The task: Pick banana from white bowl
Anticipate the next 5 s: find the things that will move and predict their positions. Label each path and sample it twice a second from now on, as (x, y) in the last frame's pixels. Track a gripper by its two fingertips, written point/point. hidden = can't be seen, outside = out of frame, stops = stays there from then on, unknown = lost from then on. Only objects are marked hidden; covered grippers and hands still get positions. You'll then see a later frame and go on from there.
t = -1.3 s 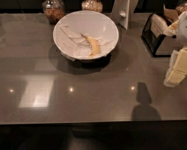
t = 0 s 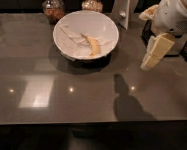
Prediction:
robot gripper: (144, 69)/(140, 17) (129, 59)/(121, 10) (123, 55)/(114, 8) (122, 53)/(111, 6) (118, 47)/(103, 1) (118, 41)/(89, 2) (122, 36)/(80, 2) (121, 35)/(76, 9) (111, 35)/(78, 20) (100, 35)/(82, 31) (98, 39)/(83, 37)

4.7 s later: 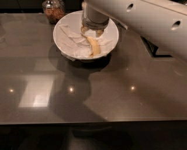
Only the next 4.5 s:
robot gripper: (98, 37)/(83, 33) (98, 41)/(84, 38) (100, 44)/(86, 42) (101, 45)/(87, 44) (101, 46)/(87, 45) (101, 47)/(87, 47) (101, 48)/(88, 48) (100, 49)/(90, 49) (100, 49)/(90, 49) (100, 46)/(90, 46)

